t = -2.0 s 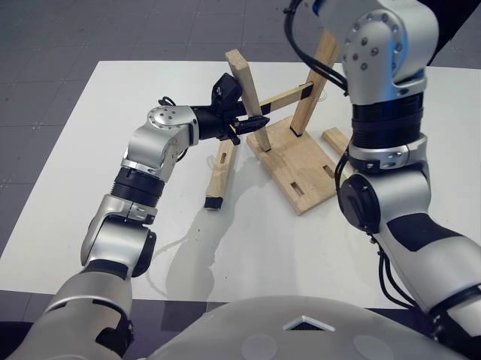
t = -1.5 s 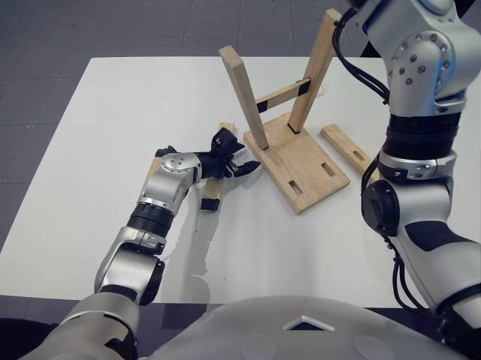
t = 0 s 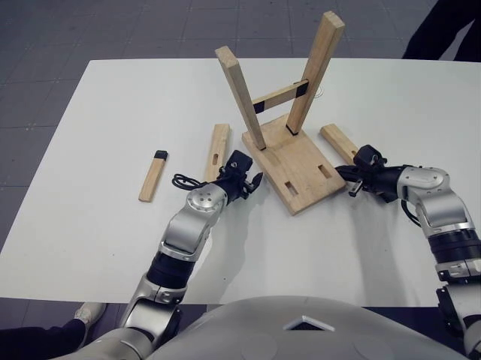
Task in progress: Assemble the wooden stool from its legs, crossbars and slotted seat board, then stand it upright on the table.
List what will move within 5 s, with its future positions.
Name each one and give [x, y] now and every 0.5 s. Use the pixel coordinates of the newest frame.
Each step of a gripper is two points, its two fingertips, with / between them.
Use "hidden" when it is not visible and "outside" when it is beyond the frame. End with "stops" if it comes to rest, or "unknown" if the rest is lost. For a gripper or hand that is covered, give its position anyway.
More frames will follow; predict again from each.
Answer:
slotted wooden leg: [358, 161] [354, 153] [350, 145] stops
short wooden crossbar: [154, 176] hidden hidden [154, 176] [154, 176] [154, 176] [165, 119] [179, 47] [225, 7] [285, 16] [300, 28]
left gripper: [244, 165]/[263, 173] [213, 145]/[236, 150] [181, 124]/[210, 127] [134, 158]/[168, 158] [125, 185]/[159, 185] [138, 187]/[162, 187] [150, 128]/[174, 135] [161, 56]/[187, 70] [202, 20]/[226, 38] [258, 34]/[278, 53] [273, 43]/[292, 62]
right gripper: [336, 171]/[336, 167] [340, 143]/[342, 139] [345, 115]/[349, 111] [378, 121]/[384, 117] [384, 129]/[390, 126] [382, 121]/[388, 118] [372, 89]/[380, 85] [361, 51]/[371, 47] [330, 33]/[343, 30] [294, 29]/[309, 29] [296, 4]/[308, 4]

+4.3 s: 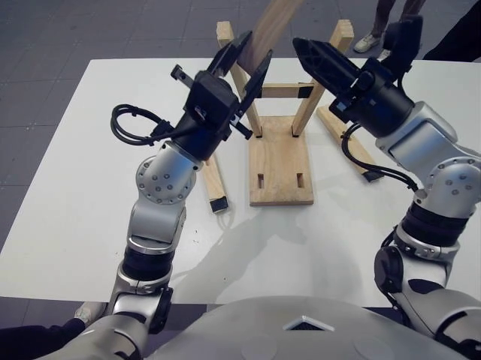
slotted wooden leg: [349, 143] [349, 143] [349, 143] [349, 143] [349, 143] [349, 143] [349, 143] [349, 142] [356, 145] [363, 148] [368, 151]
short wooden crossbar: [280, 12] [294, 23] [303, 28] [307, 29] [404, 57] [383, 106] [374, 105] [362, 110] [369, 115] [377, 120] [382, 124]
left gripper: [252, 31]/[272, 49] [267, 39]/[287, 59] [271, 53]/[292, 76] [267, 70]/[292, 99] [232, 93]/[256, 116] [228, 103]/[252, 122] [232, 109]/[255, 128] [232, 110]/[256, 128] [229, 109]/[253, 126] [226, 107]/[251, 124] [224, 106]/[249, 123]
right gripper: [293, 40]/[310, 40] [295, 14]/[309, 14] [303, 2]/[314, 3] [313, 0]/[325, 2] [389, 56]/[403, 54] [373, 106]/[386, 101] [365, 101]/[379, 98] [356, 105]/[369, 103] [363, 110]/[376, 109] [370, 116]/[384, 115] [374, 119]/[389, 119]

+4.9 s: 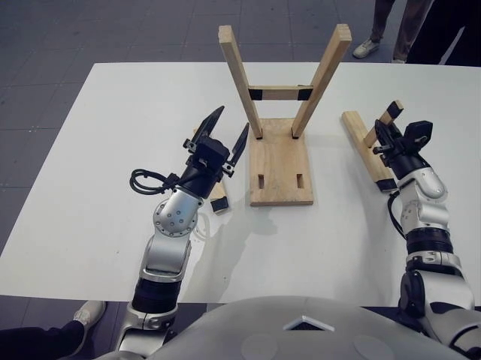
short wooden crossbar: [383, 124] [378, 123] [373, 122] [371, 121] [371, 121] [371, 121] [371, 121] [371, 121] [375, 120] [372, 121] [371, 121]
left gripper: [224, 106]/[249, 122] [226, 108]/[250, 125] [228, 111]/[252, 128] [227, 112]/[252, 129] [225, 112]/[250, 129] [224, 112]/[248, 128] [224, 115]/[248, 130] [225, 117]/[249, 133] [222, 115]/[247, 130] [217, 115]/[242, 130] [218, 114]/[242, 129]
right gripper: [376, 120]/[389, 119] [369, 117]/[386, 116] [361, 115]/[383, 112] [367, 92]/[387, 89] [381, 54]/[396, 53] [395, 17]/[404, 17] [390, 32]/[399, 31] [381, 60]/[390, 58] [401, 15]/[410, 13] [396, 127]/[410, 124] [371, 174]/[395, 166]

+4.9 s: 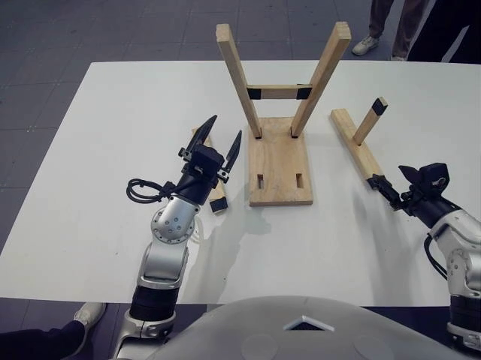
slotted wooden leg: [360, 148] [362, 148] [378, 110] [358, 43] [294, 34] [258, 49] [250, 49] [234, 53] [210, 61] [203, 65] [182, 83]
short wooden crossbar: [371, 121] [371, 121] [397, 77] hidden [307, 0] [281, 1] [262, 2] [252, 3] [243, 10] [248, 20] [250, 41]
left gripper: [217, 115]/[241, 130] [221, 113]/[245, 128] [213, 103]/[238, 119] [203, 76]/[228, 86] [224, 79]/[242, 84] [241, 89]/[249, 86] [250, 99]/[249, 90] [259, 103]/[260, 91] [262, 104]/[265, 91] [255, 106]/[260, 93] [254, 113]/[259, 101]
right gripper: [373, 175]/[398, 166] [362, 171]/[384, 166] [377, 139]/[398, 137] [357, 80]/[380, 79] [316, 92]/[336, 86] [291, 109]/[308, 103] [286, 110]/[302, 105] [278, 117]/[293, 109] [267, 131]/[281, 119] [267, 138]/[280, 127] [263, 157]/[274, 146]

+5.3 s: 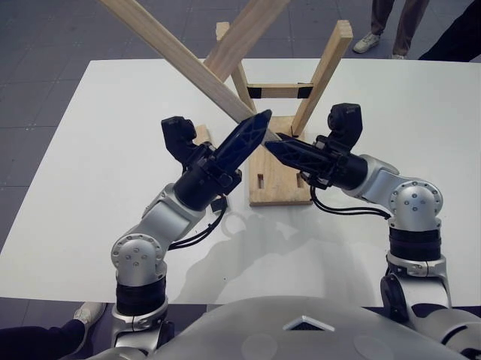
slotted wooden leg: [192, 69] [194, 69] [194, 70] [193, 79] [203, 80] [223, 76] [241, 107] [247, 132] [239, 140] [239, 138] [248, 132]
short wooden crossbar: [252, 26] [259, 32] [258, 32] [245, 36] [262, 60] [290, 77] [302, 115] [303, 139] [298, 139] [299, 138] [305, 140]
left gripper: [265, 121]/[271, 110] [254, 115]/[259, 103] [252, 112]/[257, 100] [245, 111]/[250, 99] [240, 116]/[257, 121] [252, 116]/[266, 134] [258, 136]/[270, 157] [257, 147]/[270, 170] [250, 150]/[267, 171] [251, 150]/[268, 171] [259, 148]/[272, 171]
right gripper: [265, 143]/[277, 133] [269, 146]/[281, 136] [269, 146]/[281, 136] [270, 143]/[277, 132] [286, 152]/[284, 141] [304, 163]/[304, 152] [309, 175]/[310, 163] [310, 181]/[313, 168] [314, 187]/[317, 174] [313, 182]/[320, 170] [308, 170]/[322, 157]

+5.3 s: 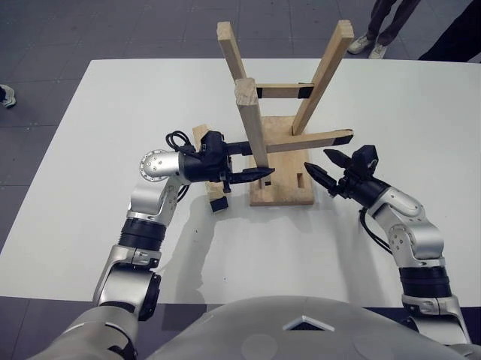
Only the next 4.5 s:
slotted wooden leg: [253, 129] [245, 137] [243, 136] [244, 134] [245, 141] [258, 131] [253, 139] [248, 146] [231, 154] [212, 162]
short wooden crossbar: [309, 141] [297, 147] [294, 144] [294, 141] [295, 146] [310, 140] [303, 147] [296, 152] [281, 152] [262, 151]
left gripper: [263, 147]/[275, 170] [255, 152]/[266, 174] [253, 150]/[264, 171] [253, 149]/[265, 169] [254, 154]/[267, 174] [265, 146]/[279, 168] [260, 152]/[272, 174] [254, 156]/[267, 177] [245, 157]/[259, 179] [238, 160]/[251, 181]
right gripper: [304, 163]/[323, 150] [308, 165]/[326, 151] [307, 159]/[326, 147] [309, 152]/[330, 139] [315, 147]/[335, 133] [319, 146]/[341, 134] [328, 149]/[350, 137] [334, 151]/[355, 140] stops

